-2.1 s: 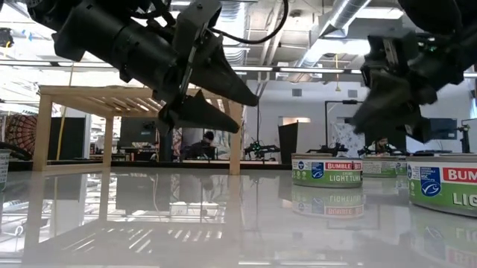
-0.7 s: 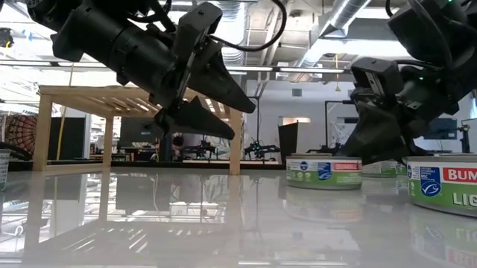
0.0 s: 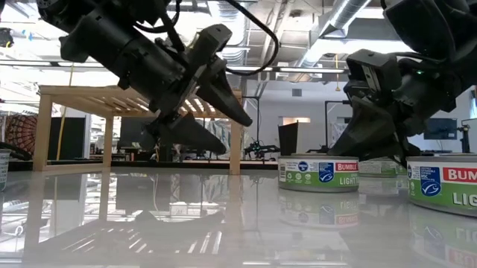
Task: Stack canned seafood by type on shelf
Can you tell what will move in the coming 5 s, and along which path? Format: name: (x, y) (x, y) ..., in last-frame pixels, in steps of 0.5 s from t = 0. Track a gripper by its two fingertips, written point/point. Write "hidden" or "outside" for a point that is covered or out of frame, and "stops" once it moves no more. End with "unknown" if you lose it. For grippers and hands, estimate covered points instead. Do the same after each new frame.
green Bumble Bee tuna can: (318, 173) (317, 173) (316, 174) (316, 175) (322, 175) (335, 173) (333, 164) (334, 159) (335, 155) (338, 155) (342, 160)
robot's left gripper: (228, 151)/(251, 127) (260, 176)/(288, 152) (261, 175)/(289, 150) (262, 173)/(290, 148) (260, 178)/(289, 152) (260, 179)/(290, 151) (267, 175)/(297, 143) (270, 174)/(300, 137) (274, 173)/(305, 131) (274, 172)/(304, 130) (281, 186)/(311, 141)
robot's right gripper: (333, 159)/(336, 164) (335, 158)/(338, 163) (346, 159)/(348, 165) (343, 169)/(346, 175) (340, 165)/(343, 171) (342, 171)/(343, 172) (346, 176)/(346, 177) (346, 176)/(346, 177) (345, 175)/(346, 176) (345, 173)/(346, 174) (349, 167)/(349, 168)

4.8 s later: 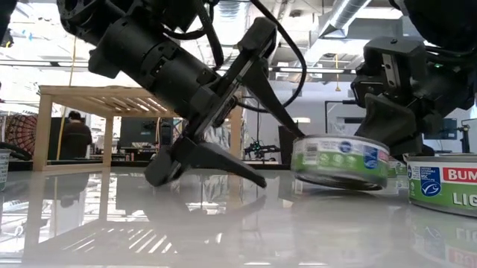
green Bumble Bee tuna can: (341, 162) (345, 154) (345, 155) (346, 155) (353, 153) (360, 152) (366, 151) (369, 157) (371, 154) (360, 123) (335, 87)
green Bumble Bee tuna can: (464, 185) (464, 185) (464, 185) (464, 185) (467, 185) (469, 185) (472, 185) stops
robot's left gripper: (268, 186)/(300, 144) (289, 179)/(317, 133) (296, 175)/(324, 130) (296, 172)/(323, 129) (326, 178)/(353, 129) (321, 182)/(348, 137) (318, 183)/(342, 143) (322, 178)/(337, 153) (324, 172)/(337, 149) (322, 152)/(334, 130) (308, 85)/(318, 63)
robot's right gripper: (349, 166)/(349, 167) (349, 167)/(349, 168) (347, 166)/(348, 167) (347, 166)/(348, 167) (349, 167)/(350, 168) (349, 165)/(350, 167) (347, 169)/(348, 170) (348, 168)/(348, 169) (362, 142)/(364, 146) (389, 152)/(393, 157) (397, 152)/(401, 156)

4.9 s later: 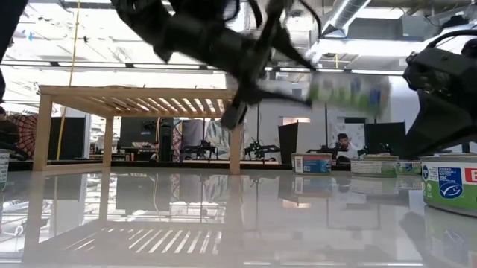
green Bumble Bee tuna can: (348, 92) (283, 64) (231, 60) (213, 81) (211, 85) (211, 88) (211, 88) hidden hidden hidden hidden
robot's left gripper: (313, 97)/(323, 76) (268, 40)/(274, 24) (206, 70)/(213, 62) (199, 80)/(206, 72) (200, 87)/(208, 80) (198, 89)/(206, 82) (200, 88)/(208, 80) (197, 90)/(209, 79) (191, 97)/(205, 87) (188, 77)/(201, 65) (213, 38)/(225, 20)

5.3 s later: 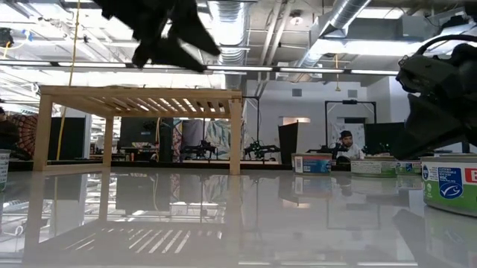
green Bumble Bee tuna can: (475, 185) (475, 185) (475, 185) (475, 185) (475, 185) (444, 185) (419, 185) (419, 185) (404, 185) (326, 180) (292, 174)
robot's left gripper: (205, 73)/(219, 59) (206, 142)/(223, 137) (218, 140)/(234, 134) (239, 126)/(254, 111) (257, 91)/(273, 62) (249, 105)/(265, 81) (248, 113)/(266, 91) (242, 122)/(259, 104) stops
robot's right gripper: (386, 152)/(391, 156) (359, 135)/(361, 138) (401, 107)/(401, 107) outside outside (470, 156)/(476, 169) (326, 144)/(333, 150) (351, 145)/(355, 154) (388, 167)/(391, 176) (313, 175)/(320, 179) (297, 162)/(304, 166)

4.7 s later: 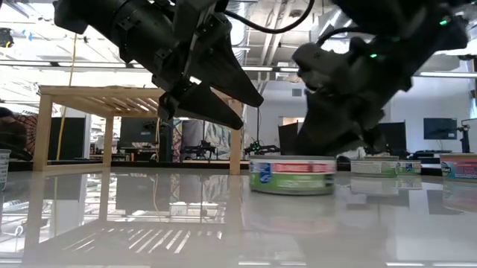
green Bumble Bee tuna can: (292, 175) (291, 173) (291, 173) (291, 173) (291, 173) (291, 173) (283, 173) (268, 173) (269, 173) (273, 173) (287, 171)
robot's left gripper: (242, 123)/(260, 104) (241, 126)/(259, 106) (242, 132)/(261, 111) (240, 138)/(259, 119) (239, 139)/(259, 119) (240, 138)/(259, 120) (239, 139)/(258, 121) (223, 153)/(243, 138) (226, 151)/(246, 135) (224, 153)/(244, 138) (220, 158)/(245, 137)
robot's right gripper: (299, 174)/(306, 178) (302, 138)/(307, 143) (381, 160)/(386, 161) (413, 162)/(420, 168) (371, 122)/(373, 132) (344, 131)/(349, 142) (319, 152)/(326, 162) (305, 158)/(312, 168) (296, 153)/(304, 164) (300, 161)/(305, 168) (302, 164)/(303, 165)

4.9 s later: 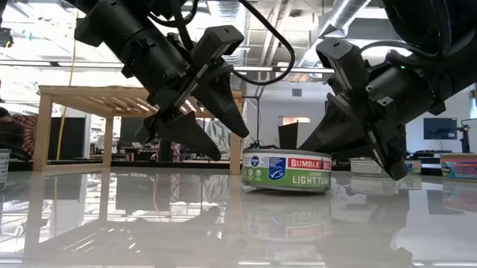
green Bumble Bee tuna can: (287, 170) (289, 172) (289, 172) (289, 169) (290, 163) (290, 167) (292, 174) (293, 167) (295, 151) (294, 151) (292, 155)
robot's left gripper: (221, 156)/(245, 137) (218, 152)/(247, 118) (263, 187)/(295, 140) (233, 179)/(265, 142) (230, 163)/(265, 134) (242, 190)/(280, 156) (244, 185)/(281, 154) (255, 173)/(292, 140) (255, 149)/(289, 117) (245, 157)/(279, 126) (235, 176)/(270, 145)
robot's right gripper: (302, 164)/(303, 165) (303, 165)/(304, 166) (303, 166)/(304, 167) (305, 168)/(306, 169) (305, 169)/(306, 170) (306, 169)/(307, 170) (308, 169)/(309, 170) (310, 172)/(311, 173) (313, 176)/(314, 177) (312, 175)/(313, 176) (309, 169)/(309, 170)

